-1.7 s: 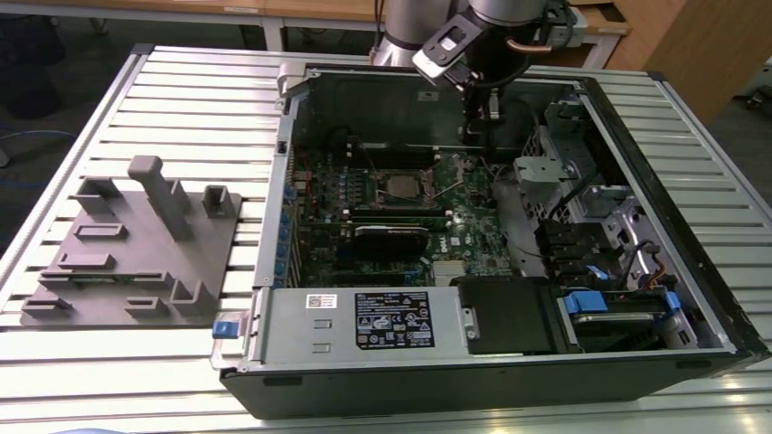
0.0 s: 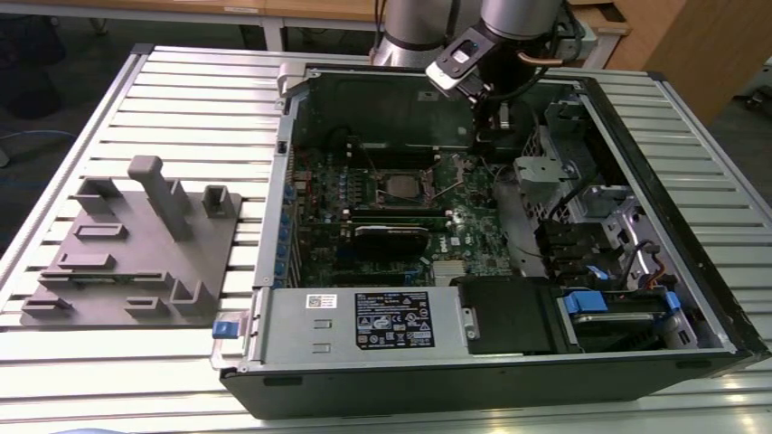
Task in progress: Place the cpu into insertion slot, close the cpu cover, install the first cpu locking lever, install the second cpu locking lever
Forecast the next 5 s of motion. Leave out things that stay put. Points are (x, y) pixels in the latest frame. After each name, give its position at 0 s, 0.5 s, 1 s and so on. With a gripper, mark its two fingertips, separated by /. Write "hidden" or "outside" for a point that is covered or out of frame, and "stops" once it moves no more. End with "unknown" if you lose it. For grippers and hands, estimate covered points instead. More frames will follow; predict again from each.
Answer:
gripper: (477, 152)/(477, 152) (476, 154)/(476, 154) (476, 155)/(476, 155) (475, 159)/(475, 159) (477, 162)/(477, 162) (476, 167)/(476, 166) (475, 171)/(475, 171) (475, 173)/(475, 173) (474, 173)/(474, 173) (468, 173)/(468, 173) (462, 173)/(462, 173)

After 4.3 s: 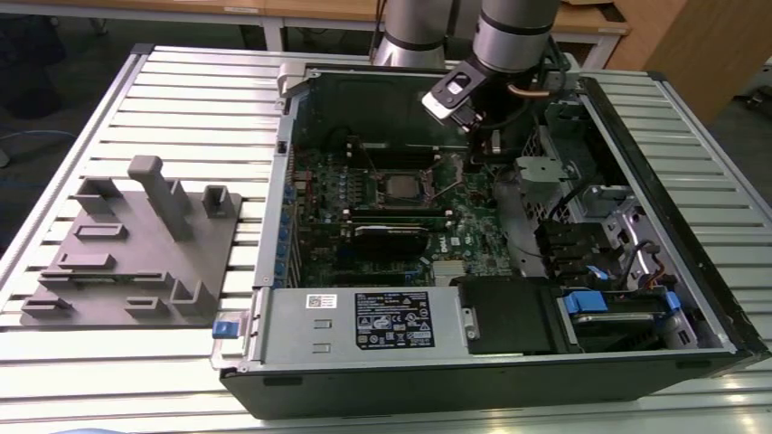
metal CPU socket cover: (448, 175) (446, 173) (444, 172) (440, 170) (439, 169) (439, 169) (439, 169) (435, 168) (432, 167) (428, 166) (423, 167)
gripper: (471, 173)/(471, 173) (465, 173)/(465, 173) (459, 173)/(459, 173) (454, 173)/(454, 173) (454, 173)/(454, 173) (454, 173)/(454, 173) (453, 173)/(453, 173) (450, 173)/(450, 173) (446, 173)/(446, 173) (443, 173)/(443, 173) (440, 173)/(440, 173)

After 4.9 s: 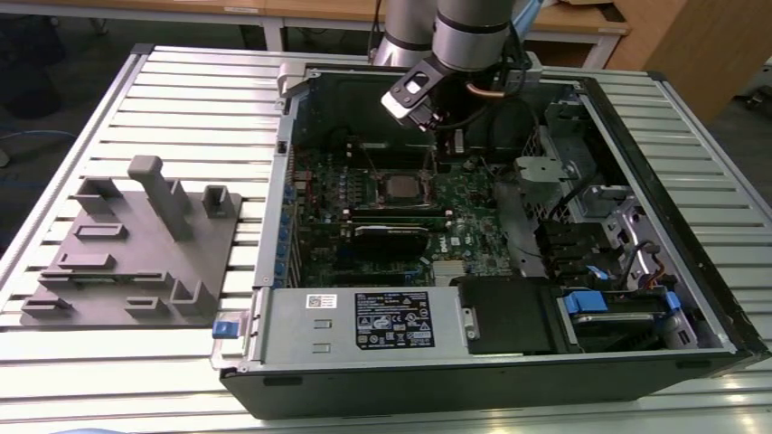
metal CPU socket cover: (425, 166) (419, 168) (411, 175) (403, 186) stops
gripper: (441, 173)/(441, 173) (438, 173)/(438, 173) (435, 173)/(435, 173) (433, 173)/(433, 173) (433, 173)/(433, 173) (433, 172)/(433, 172) (433, 172)/(433, 172) (430, 173)/(430, 172) (429, 173)/(429, 172) (423, 173)/(423, 172) (414, 173)/(414, 173)

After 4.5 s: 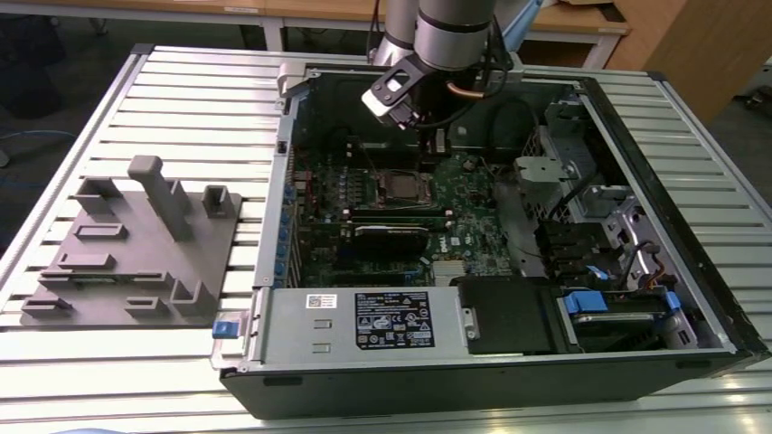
gripper: (423, 173)/(423, 172) (414, 173)/(414, 173) (410, 173)/(410, 173) stops

